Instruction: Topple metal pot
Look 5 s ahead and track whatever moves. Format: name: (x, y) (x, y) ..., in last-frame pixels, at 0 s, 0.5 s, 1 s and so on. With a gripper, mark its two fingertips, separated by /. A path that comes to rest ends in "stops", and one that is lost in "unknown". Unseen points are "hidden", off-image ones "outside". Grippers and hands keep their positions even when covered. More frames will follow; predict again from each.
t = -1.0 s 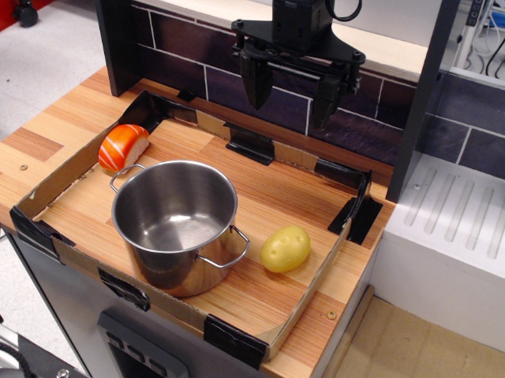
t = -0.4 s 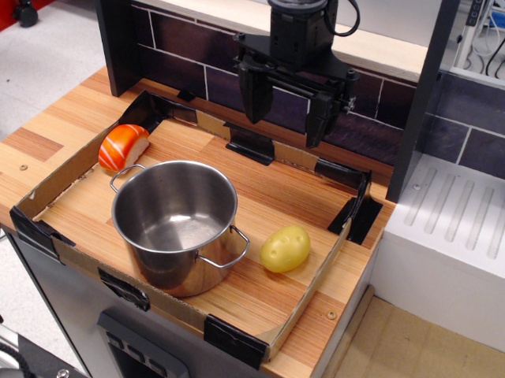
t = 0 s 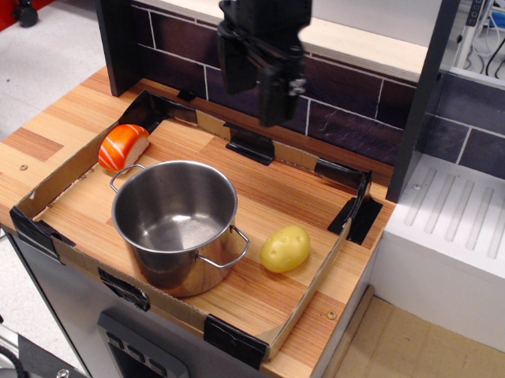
metal pot: (178, 227) (178, 227) (178, 227) (178, 227) (178, 226) (193, 187) (216, 147) (225, 141) (233, 156) (235, 151) (236, 151)
black robot gripper: (234, 94)/(268, 126) (222, 108)/(212, 148) (226, 146)/(205, 186) (230, 162)/(207, 197) (215, 178)/(208, 186) (213, 135)/(208, 142) (223, 91)/(219, 98) (223, 90)/(219, 99) (235, 108)/(232, 118) (234, 116)/(233, 131) (229, 118)/(231, 140)

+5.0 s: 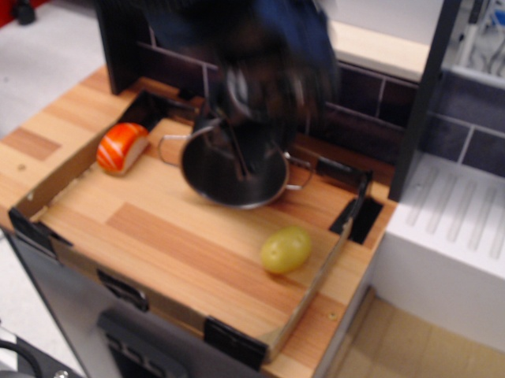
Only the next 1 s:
metal pot: (236, 151) (230, 150) (226, 149)
black robot gripper: (229, 118)/(231, 140) (209, 104)/(223, 142) (208, 87)/(227, 128)

